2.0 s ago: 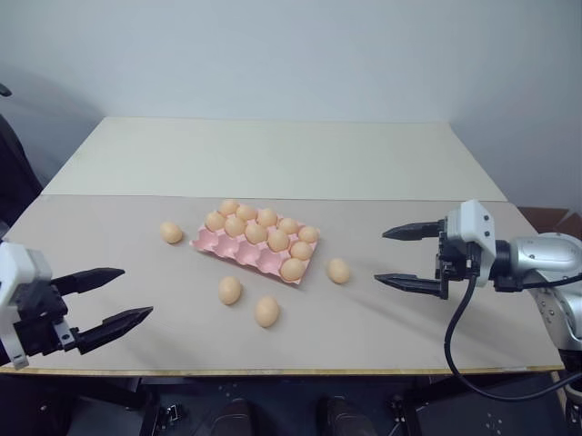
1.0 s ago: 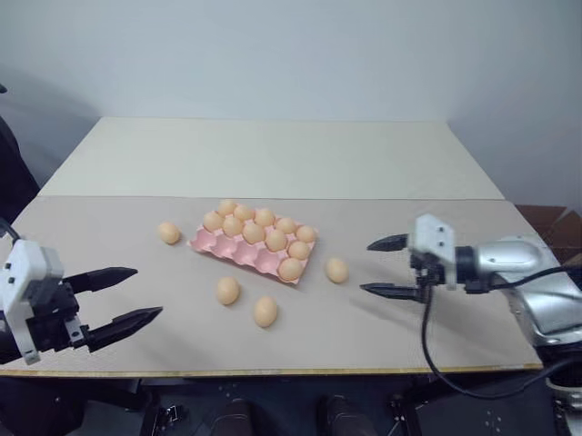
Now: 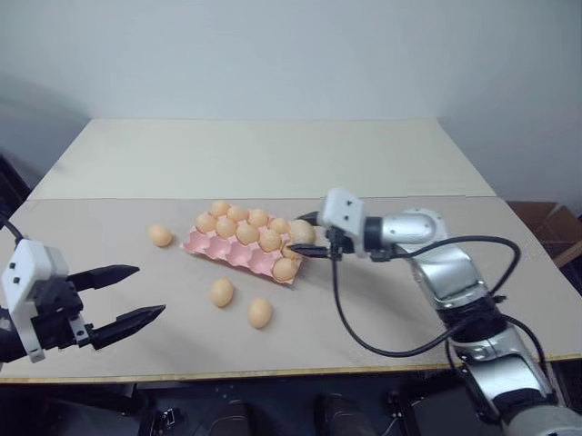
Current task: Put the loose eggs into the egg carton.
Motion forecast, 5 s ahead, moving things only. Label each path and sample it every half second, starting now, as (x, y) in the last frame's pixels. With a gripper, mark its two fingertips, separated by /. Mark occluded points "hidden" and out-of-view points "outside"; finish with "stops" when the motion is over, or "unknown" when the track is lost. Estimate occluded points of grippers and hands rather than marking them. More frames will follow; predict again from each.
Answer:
light brown egg: (302, 233) (285, 244) (267, 255) (260, 260) stops
light brown egg: (260, 312) (260, 312) (260, 312) (260, 313) (260, 314) (260, 315) (257, 306) (247, 278) (236, 251) stops
left gripper: (140, 269)/(166, 306) (135, 272)/(160, 310) (131, 274)/(154, 313) (117, 277)/(140, 316) (127, 274)/(149, 313) (136, 271)/(158, 310) (139, 270)/(161, 309) (137, 270)/(160, 309) (135, 269)/(159, 308) (138, 263)/(163, 302) (128, 277)/(153, 311)
right gripper: (296, 219)/(287, 247) (318, 225)/(311, 259) (341, 232)/(334, 271) (350, 265)/(350, 307) (310, 280)/(312, 320) (269, 295)/(275, 333) (252, 292)/(254, 321) (244, 263)/(240, 287) (236, 233)/(226, 253) (320, 214)/(306, 249) (380, 254)/(378, 294)

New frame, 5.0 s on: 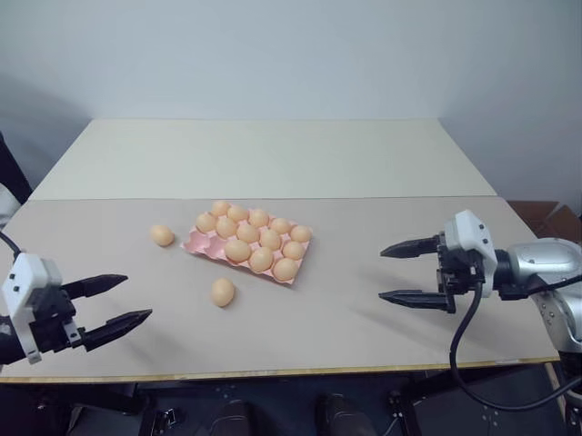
light brown egg: (223, 292) (226, 291) (229, 290) (216, 276) (204, 223) (223, 244) stops
left gripper: (128, 277)/(153, 311) (164, 270)/(187, 301) (217, 269)/(246, 290) (209, 266)/(234, 277) (199, 213)/(222, 228) (217, 213)/(242, 234) (130, 249)/(158, 280) (123, 241)/(154, 261) (129, 223)/(163, 226) (150, 226)/(185, 225) (151, 230)/(178, 231)
right gripper: (380, 254)/(378, 294) (377, 248)/(374, 290) (370, 246)/(367, 290) (367, 242)/(363, 287) (359, 241)/(356, 286) (361, 241)/(356, 287) (361, 241)/(356, 287) (360, 241)/(356, 286) stops

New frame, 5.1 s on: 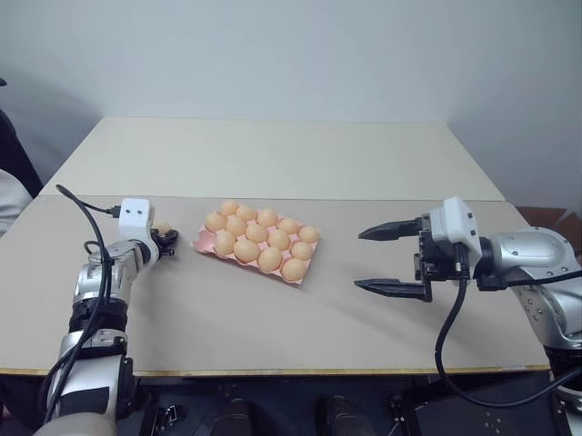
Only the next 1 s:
light brown egg: (162, 233) (182, 213) (205, 237)
left gripper: (151, 231)/(176, 233) (176, 206)/(203, 216) (200, 222)/(222, 238)

